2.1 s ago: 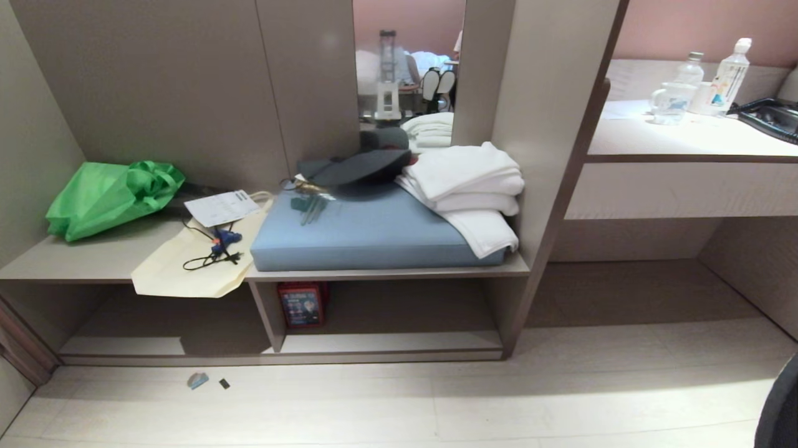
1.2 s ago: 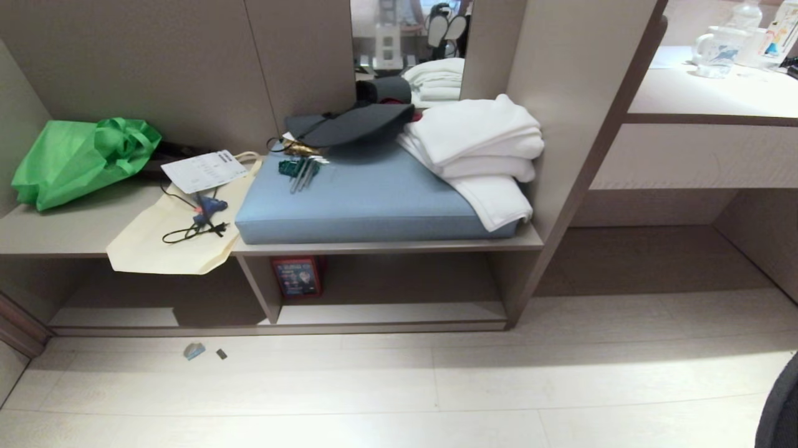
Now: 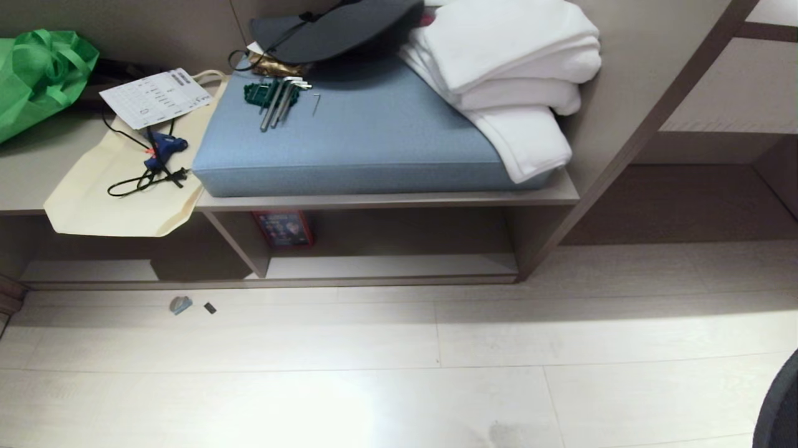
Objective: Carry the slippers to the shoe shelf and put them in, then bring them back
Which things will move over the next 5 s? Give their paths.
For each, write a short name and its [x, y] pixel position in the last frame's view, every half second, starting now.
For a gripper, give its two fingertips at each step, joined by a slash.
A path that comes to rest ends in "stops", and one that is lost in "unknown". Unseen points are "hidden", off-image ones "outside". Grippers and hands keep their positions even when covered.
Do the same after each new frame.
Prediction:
dark slipper: [779, 409] [779, 409] [779, 409] [779, 409] [778, 408] [778, 408] [777, 407] [774, 402] [765, 356] [718, 234] [663, 127]
dark slipper: hidden hidden hidden hidden hidden hidden hidden hidden [788, 218] [756, 177] [710, 129]
robot's right gripper: outside outside outside outside outside outside outside outside outside [711, 177]/[713, 177] [658, 116]/[660, 116]

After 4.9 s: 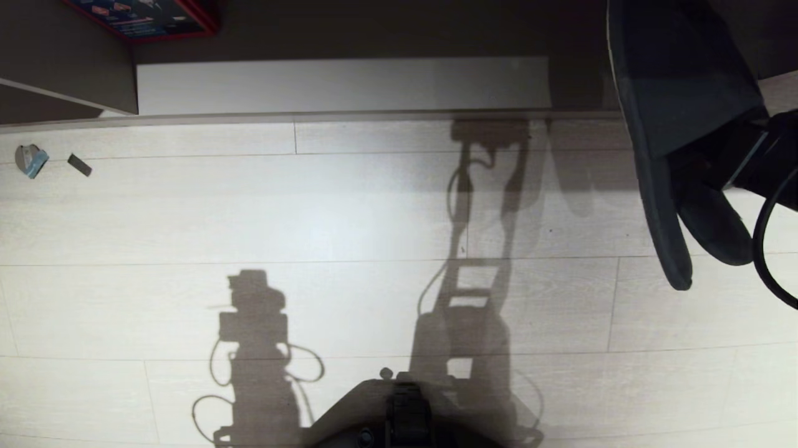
dark slipper: [668, 124] [647, 133] [621, 112] [605, 86] [593, 69] [582, 57] [573, 48] [571, 47] [568, 48] [557, 52] [551, 53]
dark slipper: [716, 128] [694, 131] [672, 109] [652, 85] [639, 69] [629, 56] [621, 46] [620, 45] [622, 46] [630, 45] [635, 44]
robot's right gripper: [666, 113]/[668, 113] [646, 123]/[648, 123] [631, 106]/[634, 105] [621, 74]/[623, 74] [608, 41]/[610, 41] [602, 4]/[604, 4] [587, 6]/[590, 6] outside [600, 2]/[602, 2] [587, 9]/[605, 9] [571, 15]/[615, 15]

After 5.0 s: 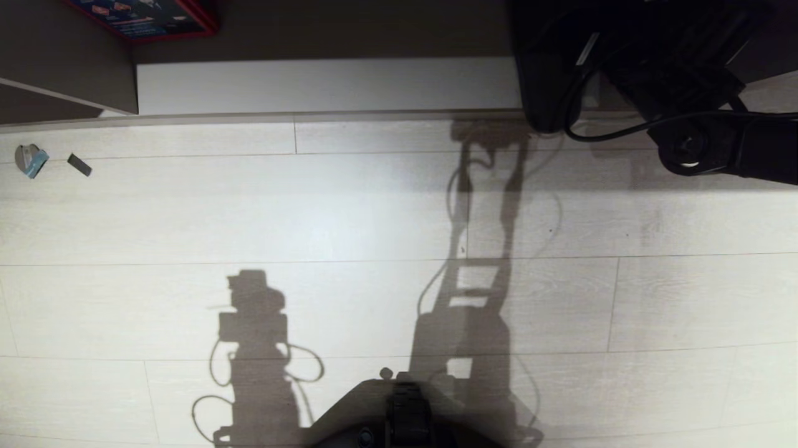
robot's right gripper: [571, 15]/[615, 15] [566, 27]/[619, 26] [567, 30]/[627, 28] [566, 33]/[631, 30] [585, 69]/[656, 62] [610, 54]/[684, 56] [619, 52]/[698, 55] [636, 47]/[682, 49] [670, 64]/[672, 65] [636, 95]/[638, 95] [612, 101]/[614, 101]

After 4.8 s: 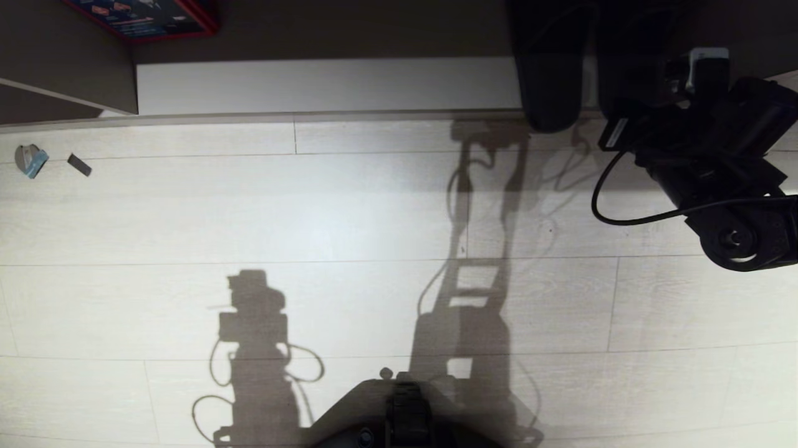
robot's right gripper: [624, 99]/[626, 99] [604, 100]/[605, 100] [604, 94]/[606, 94] [617, 80]/[619, 80] [636, 68]/[638, 68] [659, 113]/[661, 113] [744, 162]/[746, 162] outside outside outside outside

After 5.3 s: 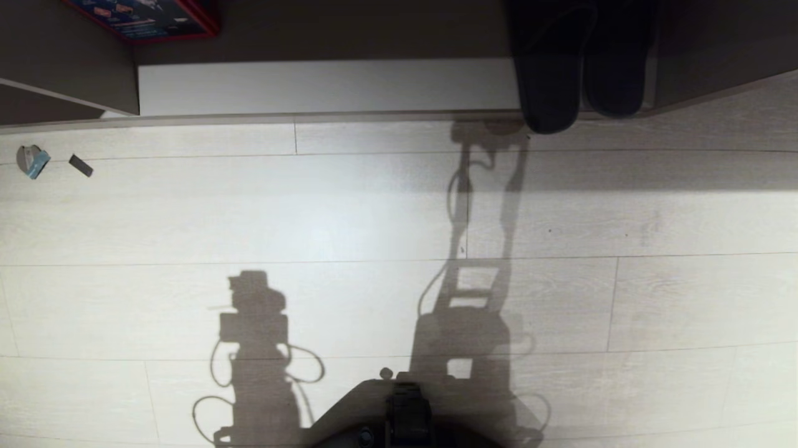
dark slipper: [551, 53] [551, 53] [551, 53] [551, 53] [551, 53] [551, 53] [551, 53] [551, 53] [554, 53] [561, 53] [570, 66]
robot's right gripper: outside outside outside [773, 235]/[775, 234] [661, 122]/[701, 119] [599, 67]/[663, 58] [577, 43]/[647, 36] [568, 21]/[638, 18] [575, 22]/[609, 23] [599, 11]/[602, 11] [589, 35]/[591, 35]

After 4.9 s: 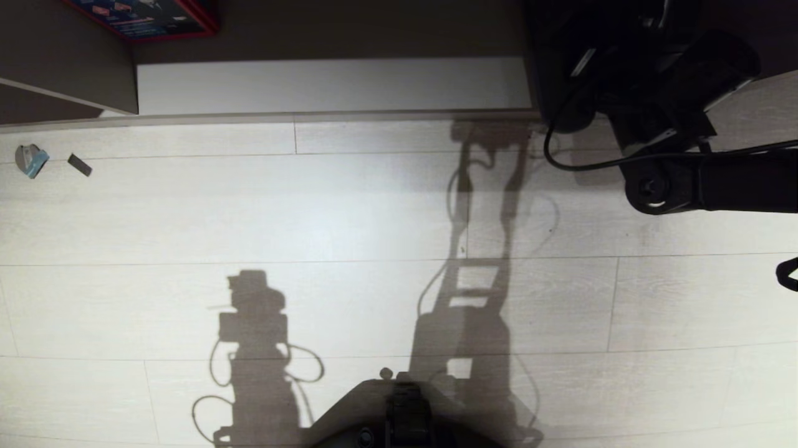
dark slipper: [566, 53] [582, 99] [651, 177] [729, 220] [773, 199] [781, 189] [772, 220] [763, 256] [754, 351] [718, 404] [721, 407]
dark slipper: [622, 47] [656, 86] [722, 142] [777, 151] hidden hidden hidden [794, 167] [789, 251] [775, 358] [782, 370]
robot's right gripper: [599, 11]/[601, 11] [602, 73]/[604, 73] [681, 142]/[683, 142] [793, 237]/[795, 236] outside outside outside outside outside outside outside

